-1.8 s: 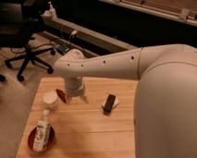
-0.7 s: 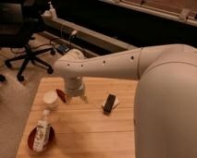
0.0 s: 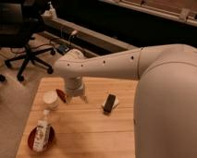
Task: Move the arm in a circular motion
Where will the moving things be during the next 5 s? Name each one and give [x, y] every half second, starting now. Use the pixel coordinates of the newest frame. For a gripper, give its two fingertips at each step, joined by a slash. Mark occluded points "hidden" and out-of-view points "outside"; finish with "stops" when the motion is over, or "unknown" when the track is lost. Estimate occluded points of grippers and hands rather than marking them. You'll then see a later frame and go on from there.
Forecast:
robot's right gripper: [69, 104]/[88, 102] [68, 102]/[87, 100] [63, 83]/[81, 80] [85, 71]/[102, 71] [116, 78]/[134, 81] [112, 93]/[131, 93] [94, 112]/[114, 108] [68, 115]/[87, 105] [58, 92]/[74, 82] [70, 72]/[84, 64] [98, 66]/[113, 60]

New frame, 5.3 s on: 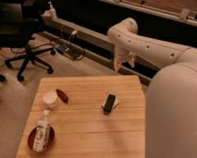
robot's right gripper: [113, 70]/[130, 64] [130, 88]/[149, 84] [126, 110]/[147, 108] [96, 125]/[116, 118] [63, 118]/[80, 106] [60, 92]/[73, 81] [67, 73]/[80, 63] [94, 63]/[108, 56] [127, 72]/[144, 68] [143, 91]/[165, 91] [127, 108]/[149, 108]

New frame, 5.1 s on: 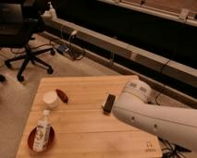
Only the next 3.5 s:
robot's right gripper: [121, 112]/[144, 111] [85, 118]/[105, 110] [57, 114]/[72, 101] [52, 94]/[64, 81] [63, 72]/[75, 62] [89, 64]/[103, 57] [119, 68]/[135, 64] [126, 79]/[144, 76]

